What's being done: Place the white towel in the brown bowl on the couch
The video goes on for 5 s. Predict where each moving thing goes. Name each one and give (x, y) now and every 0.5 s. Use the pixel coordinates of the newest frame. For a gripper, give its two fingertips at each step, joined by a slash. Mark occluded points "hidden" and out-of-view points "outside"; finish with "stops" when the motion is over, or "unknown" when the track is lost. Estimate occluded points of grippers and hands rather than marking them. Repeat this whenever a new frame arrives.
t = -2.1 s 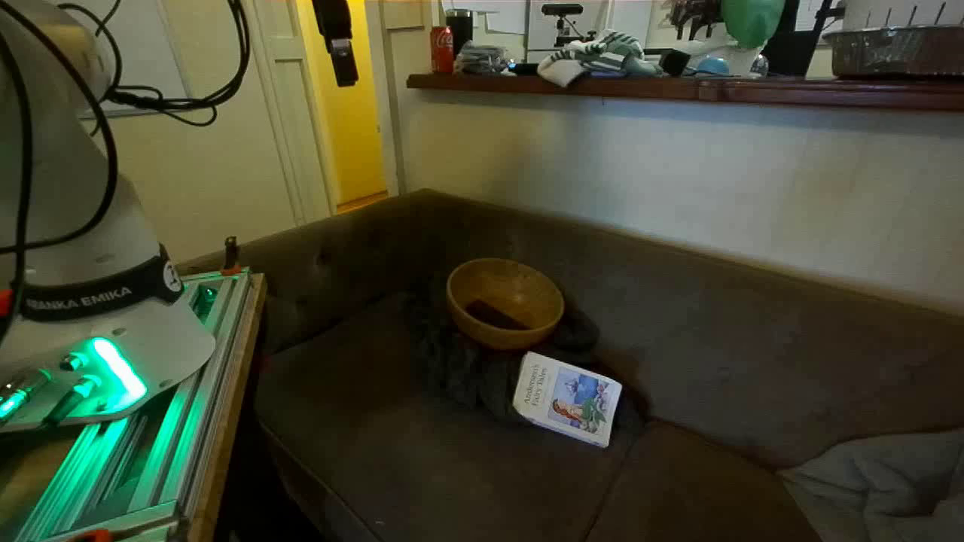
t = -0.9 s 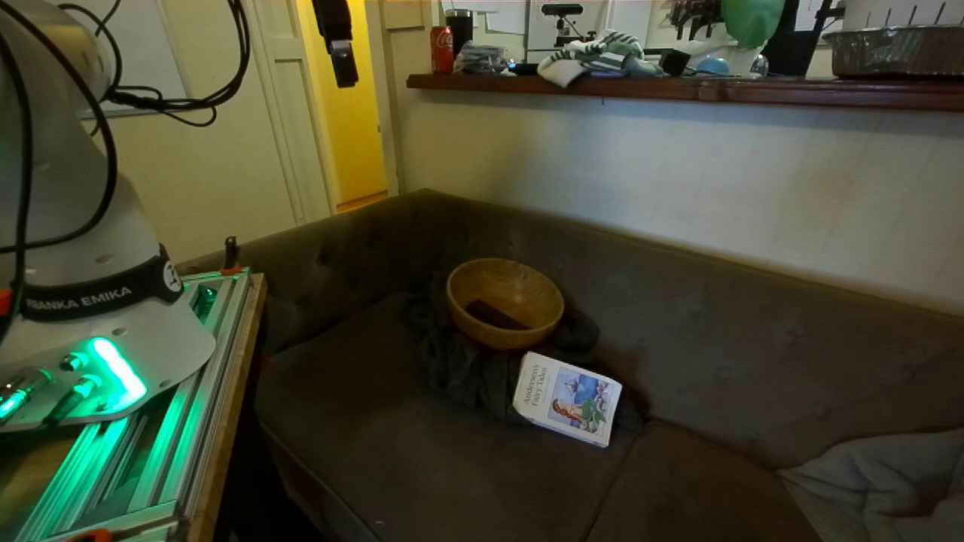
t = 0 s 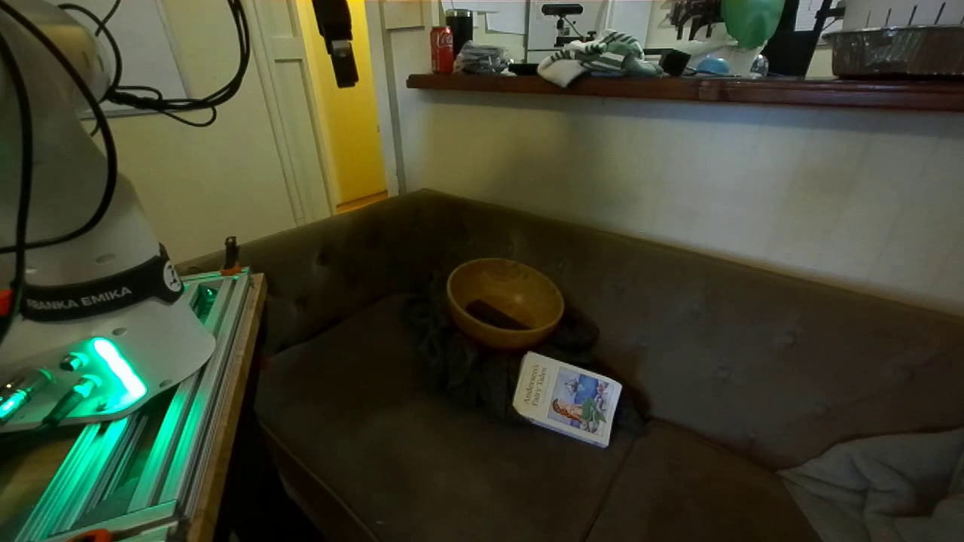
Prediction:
gripper: (351, 81)/(350, 87) (351, 81)/(350, 87) (351, 81)/(350, 87) (351, 79)/(350, 85) outside outside outside outside outside outside outside

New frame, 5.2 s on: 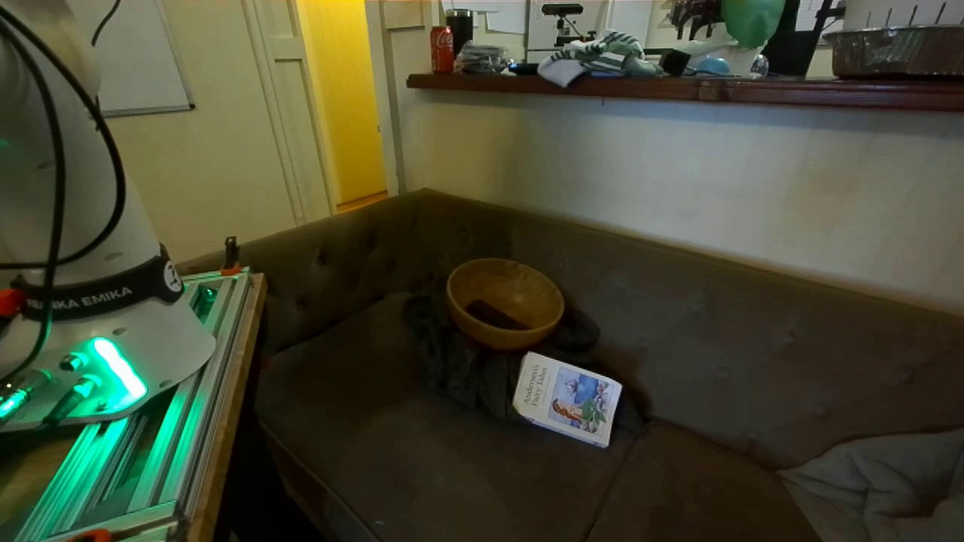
white towel with green stripes: (600, 59) (600, 59) (600, 59) (600, 59) (600, 59) (600, 59) (601, 60) (605, 59) (610, 53) (615, 40) (609, 49)
gripper: outside outside outside (572, 29)/(559, 14) (588, 38)/(574, 26) (601, 36)/(590, 21) (599, 63)/(586, 50) (601, 59)/(595, 53) (600, 51)/(599, 50) outside outside

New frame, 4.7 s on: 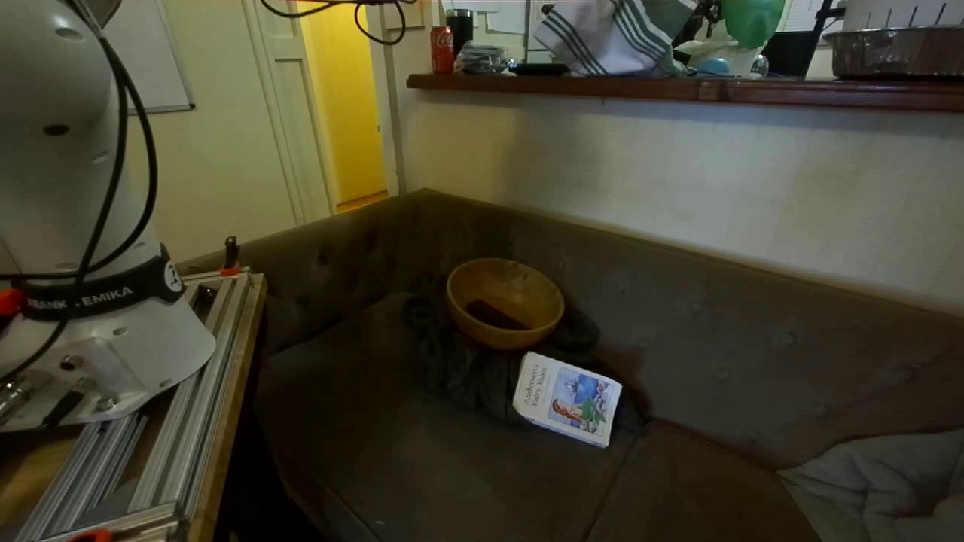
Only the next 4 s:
white towel with green stripes: (618, 33) (602, 62) (541, 127) (495, 192) (490, 236) (496, 259) (504, 265) (505, 273) (508, 289)
gripper: outside outside (550, 30)/(550, 31) (491, 165)/(492, 164) (489, 225)/(490, 224) (516, 190)/(518, 188) (537, 208)/(539, 206) (520, 205)/(525, 203) (539, 185)/(544, 180)

